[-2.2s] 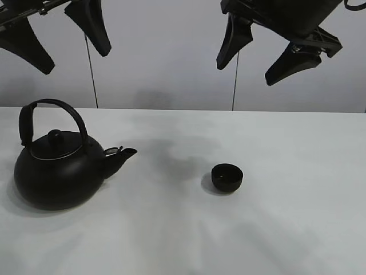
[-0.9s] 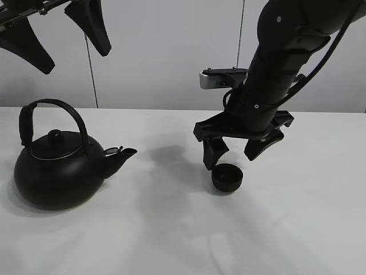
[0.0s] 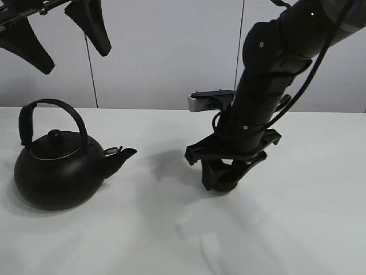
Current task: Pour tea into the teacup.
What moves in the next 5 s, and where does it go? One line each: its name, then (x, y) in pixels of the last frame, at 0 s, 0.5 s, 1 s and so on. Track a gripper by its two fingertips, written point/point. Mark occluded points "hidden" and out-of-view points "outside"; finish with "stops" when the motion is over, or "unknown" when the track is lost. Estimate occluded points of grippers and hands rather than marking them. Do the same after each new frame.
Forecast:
small black teacup: (225, 178) (182, 169) (175, 185) stops
right gripper: (208, 188)/(234, 180) (167, 181)/(192, 172) (160, 199)/(186, 187) (176, 178)/(213, 162) outside outside outside outside outside outside outside

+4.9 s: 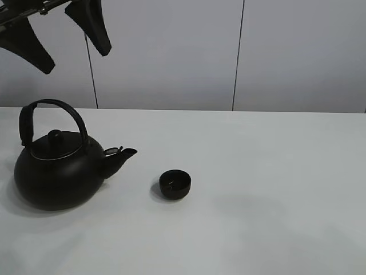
black teapot: (65, 161) (65, 161) (65, 161) (65, 161) (65, 161) (65, 161) (65, 160) (65, 159) (70, 155) (93, 145) (99, 139)
left gripper: (49, 71)/(106, 53) (33, 109)/(79, 87) (17, 147)/(52, 120) (9, 174)/(32, 146) (22, 164)/(39, 142) (34, 154)/(47, 137) (39, 147)/(46, 131) (42, 143)/(42, 126) (50, 136)/(46, 119) (72, 125)/(73, 107) (80, 119)/(82, 101)

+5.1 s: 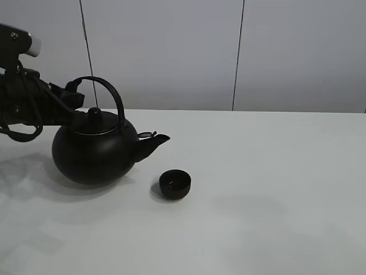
black teapot: (100, 138) (99, 141) (100, 141) (105, 137) (106, 141) (107, 145) (108, 144) (109, 140) stops
left gripper: (81, 119)/(83, 100) (79, 121)/(83, 103) (81, 121)/(84, 103) (88, 119)/(92, 99) (90, 124)/(96, 101) (92, 128)/(98, 104) (95, 130)/(100, 104) (95, 128)/(102, 99) stops

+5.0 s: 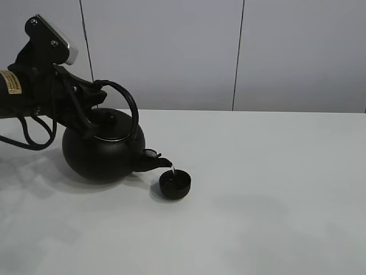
black teapot: (109, 139) (105, 123) (75, 123) (53, 130) (53, 151) (58, 161) (58, 165) stops
left gripper: (95, 131)/(105, 99) (89, 105)/(94, 83) (53, 100)/(58, 89) (26, 103)/(30, 100) (24, 126)/(28, 119) (32, 137)/(36, 123) (32, 142)/(40, 123) (20, 133)/(38, 113) (0, 117)/(19, 99) outside outside

